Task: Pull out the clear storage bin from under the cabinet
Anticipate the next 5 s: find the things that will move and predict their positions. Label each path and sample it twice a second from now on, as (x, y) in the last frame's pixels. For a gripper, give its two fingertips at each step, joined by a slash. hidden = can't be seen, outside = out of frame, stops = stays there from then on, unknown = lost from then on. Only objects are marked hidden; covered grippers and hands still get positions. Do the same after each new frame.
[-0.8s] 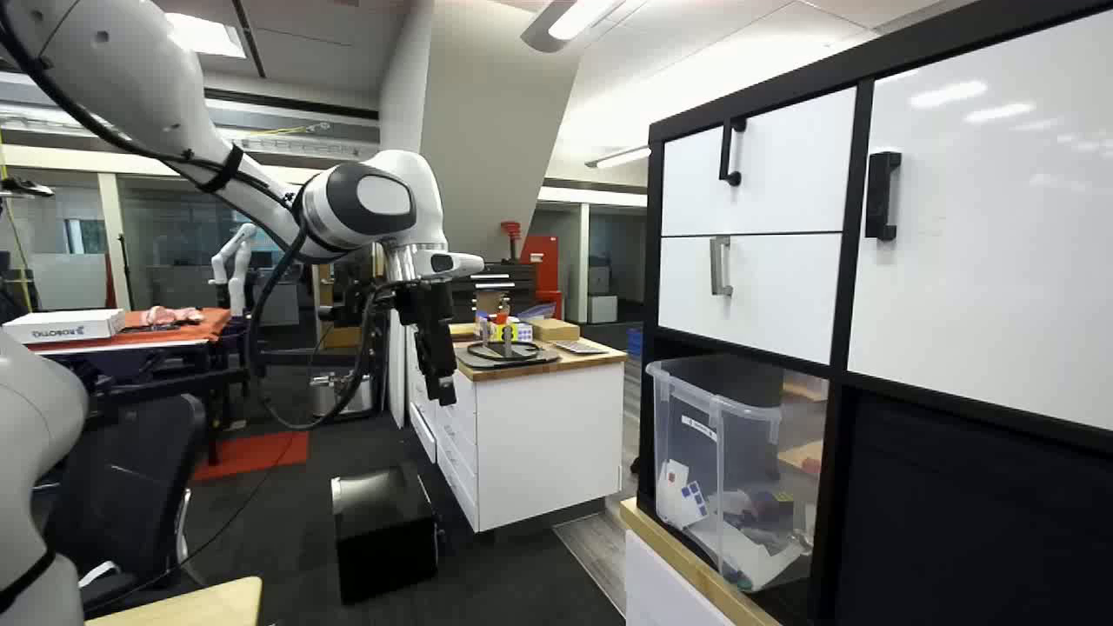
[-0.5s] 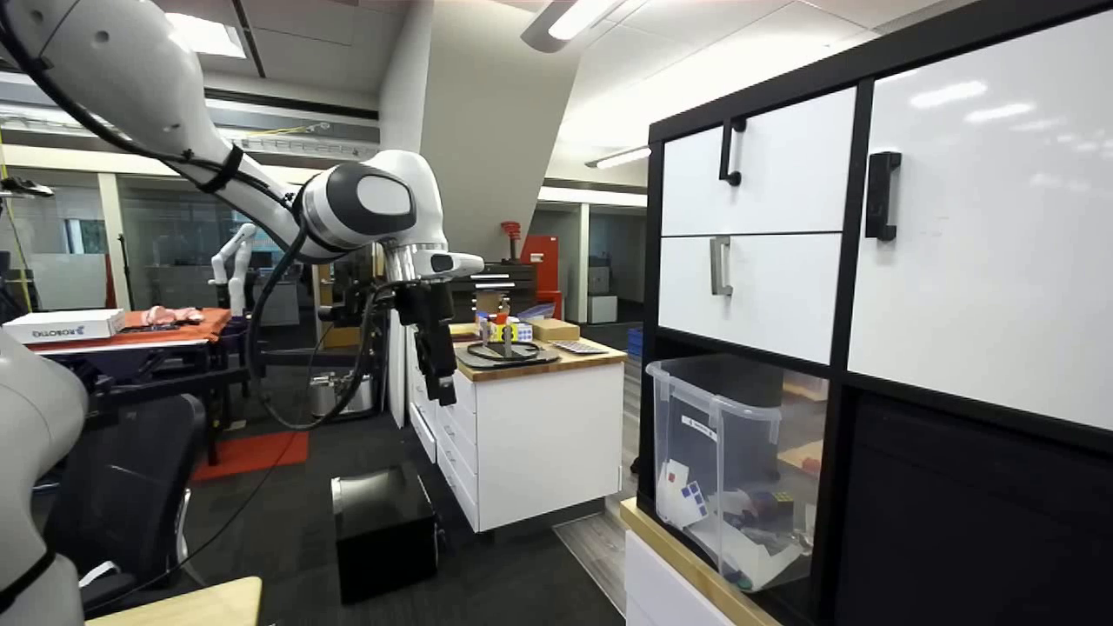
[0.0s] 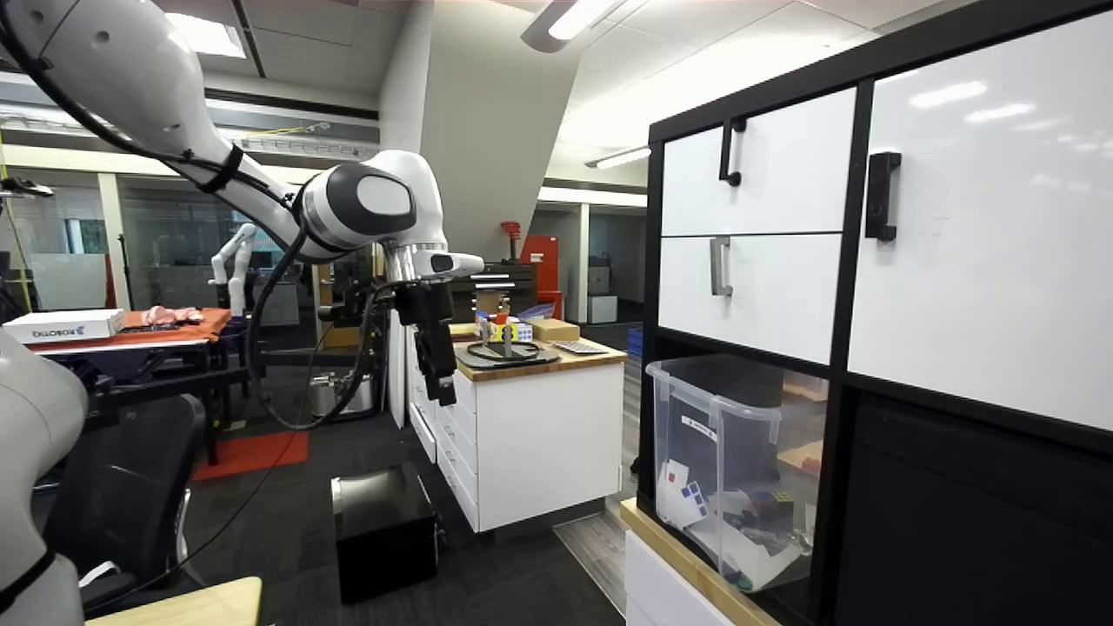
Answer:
gripper: (450, 403)/(438, 398) (451, 403)/(440, 397) (483, 409)/(468, 396) (519, 419)/(496, 404) (566, 418)/(535, 405) (601, 417)/(566, 404) (602, 417)/(567, 405) (609, 421)/(574, 408) (643, 418)/(601, 408) (668, 397)/(619, 396) (673, 384)/(621, 392)

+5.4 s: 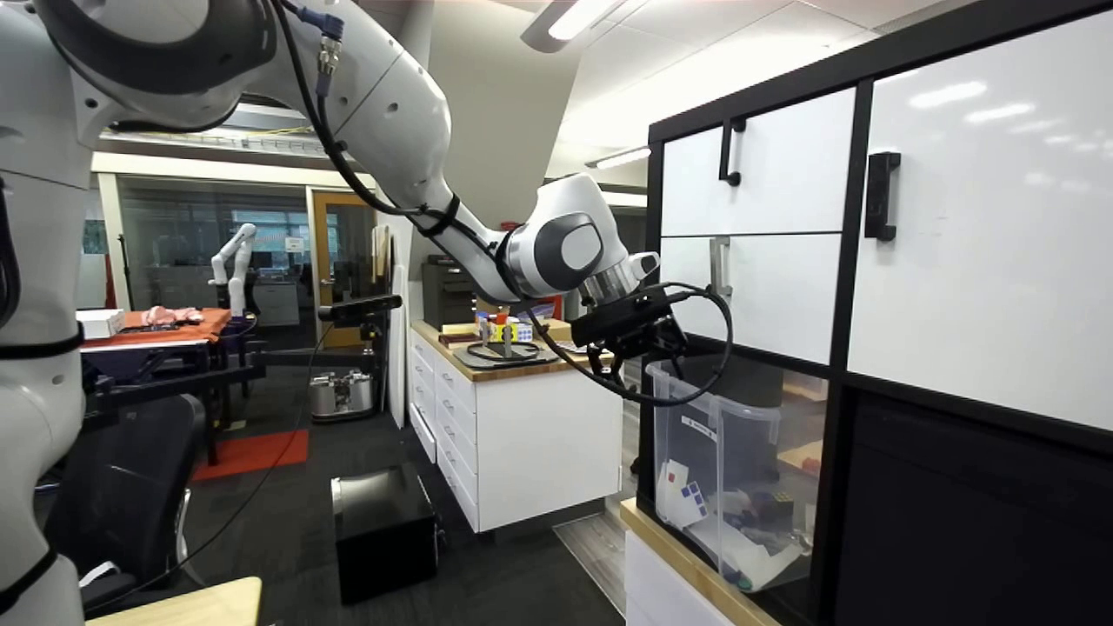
clear plastic storage bin: (744, 466) (744, 466) (744, 466) (744, 466) (744, 466) (740, 468) (736, 471) (722, 478) (708, 485) stops
gripper: (679, 377)/(628, 395) (684, 382)/(636, 405) (690, 374)/(644, 401) (703, 375)/(660, 402) (701, 393)/(677, 408) (699, 397)/(682, 407) (686, 401)/(669, 412) (662, 411)/(644, 422) (643, 417)/(624, 429) (648, 412)/(604, 435) (650, 404)/(597, 431)

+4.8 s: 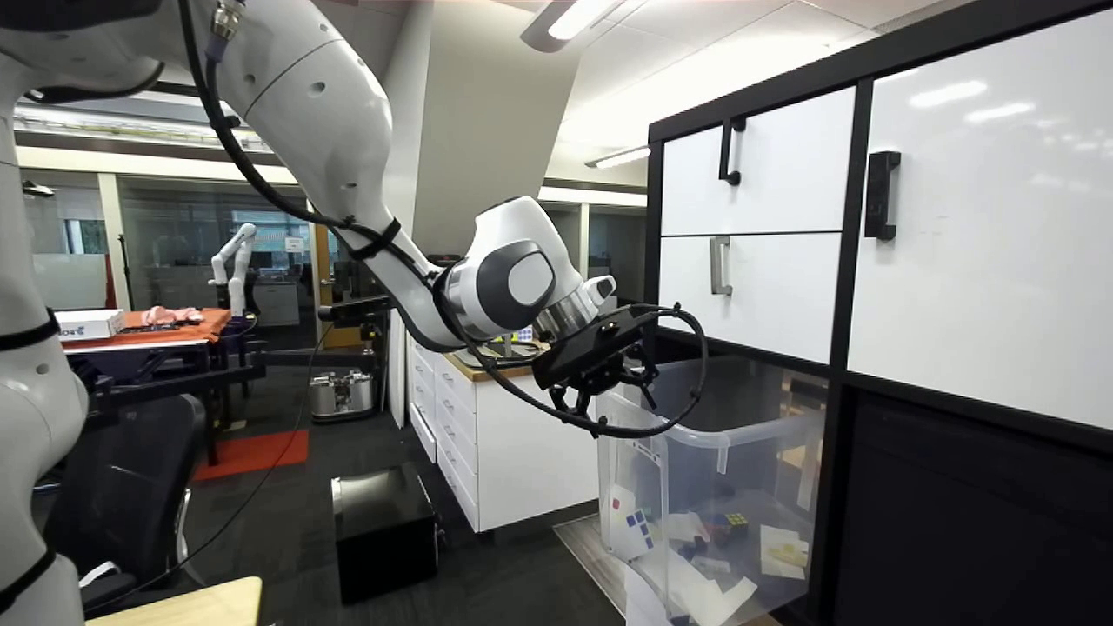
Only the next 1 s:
gripper: (650, 406)/(598, 433) (646, 398)/(593, 420) (641, 372)/(586, 386)

